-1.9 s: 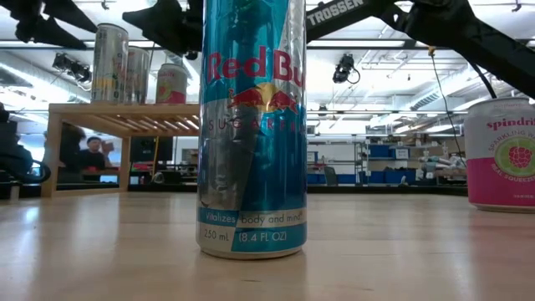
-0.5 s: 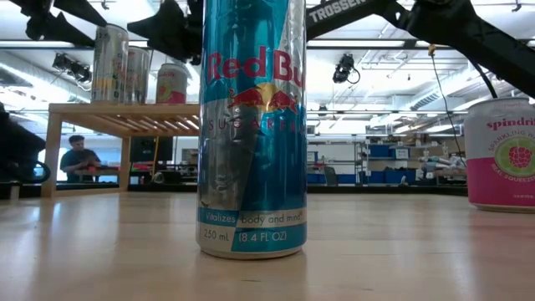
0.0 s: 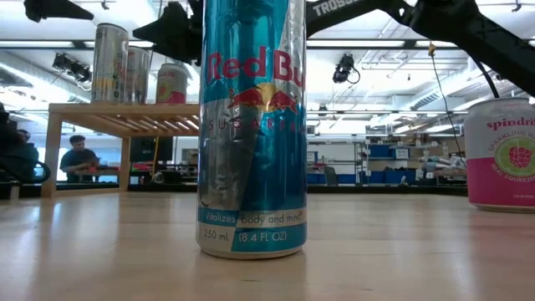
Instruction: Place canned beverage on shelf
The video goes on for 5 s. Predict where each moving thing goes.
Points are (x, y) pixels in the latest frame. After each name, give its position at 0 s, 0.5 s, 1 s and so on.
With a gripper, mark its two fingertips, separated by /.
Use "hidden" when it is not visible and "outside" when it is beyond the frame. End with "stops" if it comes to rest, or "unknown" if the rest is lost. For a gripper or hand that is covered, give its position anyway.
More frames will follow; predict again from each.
robot's left gripper: (96, 18)/outside (108, 5)/outside outside outside outside outside outside (120, 18)/(142, 12) (114, 39)/(136, 40) (114, 38)/(136, 38) (115, 28)/(138, 23)
robot's right gripper: (136, 30)/(153, 46) outside/(184, 16) (191, 7)/(199, 27) (192, 10)/(199, 30) (193, 13)/(200, 33) (195, 10)/(202, 32) (197, 7)/(203, 29) (202, 15)/(207, 37) stops

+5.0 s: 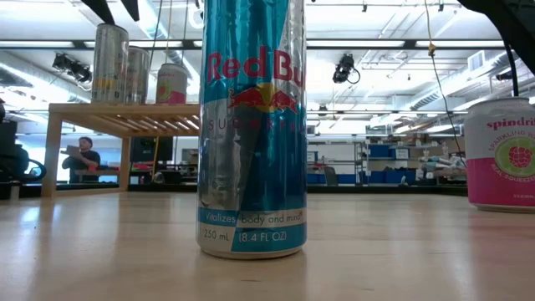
robot's left gripper: (115, 28)/(138, 23) (111, 37)/(135, 36) (112, 38)/(135, 37) (113, 39)/(134, 37) (113, 41)/(129, 40) (112, 39)/(120, 37) (118, 37)/(118, 33) (121, 39)/(119, 34) (127, 35)/(119, 26) (132, 34)/(120, 26) (124, 40)/(115, 34)
robot's right gripper: (202, 14)/(207, 37) (203, 15)/(208, 38) (203, 16)/(208, 38) (207, 20)/(211, 42) (207, 20)/(211, 42) (207, 20)/(211, 43) (207, 21)/(211, 43) (210, 24)/(214, 47) (210, 24)/(214, 47) (210, 21)/(213, 46) (209, 19)/(212, 44)

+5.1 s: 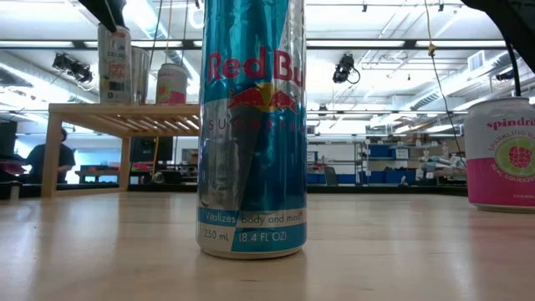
robot's left gripper: (125, 40)/(115, 34) (129, 42)/(122, 38) stops

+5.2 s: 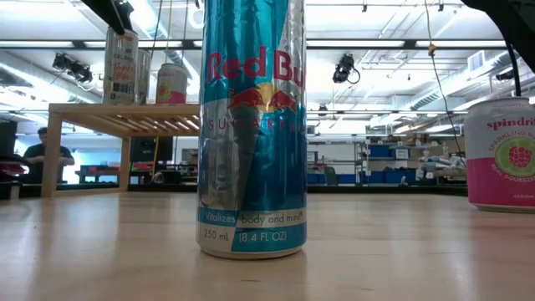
robot's left gripper: (134, 42)/(124, 35) (134, 43)/(124, 36) (137, 44)/(126, 38) (139, 41)/(130, 37) (136, 30)/(130, 26) (144, 15)/(143, 4) (147, 11)/outside stops
robot's right gripper: (206, 15)/(215, 48) (206, 15)/(215, 48) (206, 15)/(215, 48) (206, 15)/(215, 48) (206, 15)/(215, 48) (206, 15)/(215, 48) outside/(202, 31) outside/(195, 18) outside/(239, 30) (307, 18)/(317, 42) (361, 9)/(379, 31)

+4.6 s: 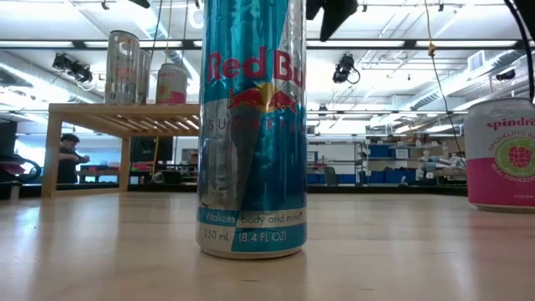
pink and white Spindrift can: (507, 155) (507, 155) (507, 155) (507, 155) (508, 155) (509, 154) (438, 110) (345, 67) (323, 59) (320, 59) (316, 58)
robot's right gripper: (312, 18)/(325, 40) (378, 18)/(398, 37) (443, 67)/(471, 76) (471, 96)/(507, 103) (488, 127)/(525, 129) (495, 129)/(522, 131) (426, 82)/(450, 93) (333, 38)/(352, 58) (312, 34)/(328, 54) stops

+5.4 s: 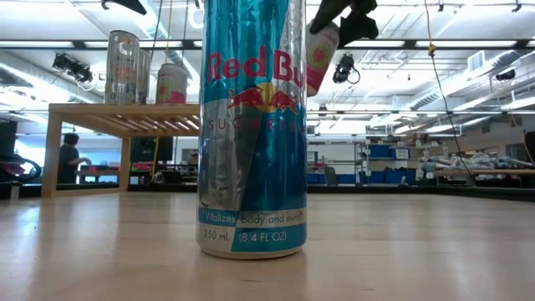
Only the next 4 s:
pink and white Spindrift can: (315, 58) (313, 56) (301, 43) (300, 45) (298, 42) (287, 22) hidden hidden hidden
robot's left gripper: (146, 15)/outside (140, 19)/outside (148, 14)/outside outside outside (207, 31)/(211, 17) (218, 18)/outside outside (256, 10)/outside
robot's right gripper: (312, 33)/(325, 52) (311, 32)/(324, 51) (301, 20)/(313, 41) (302, 20)/(312, 41) (301, 21)/(311, 41) outside/(302, 25) outside/(293, 16) outside/(284, 1) outside

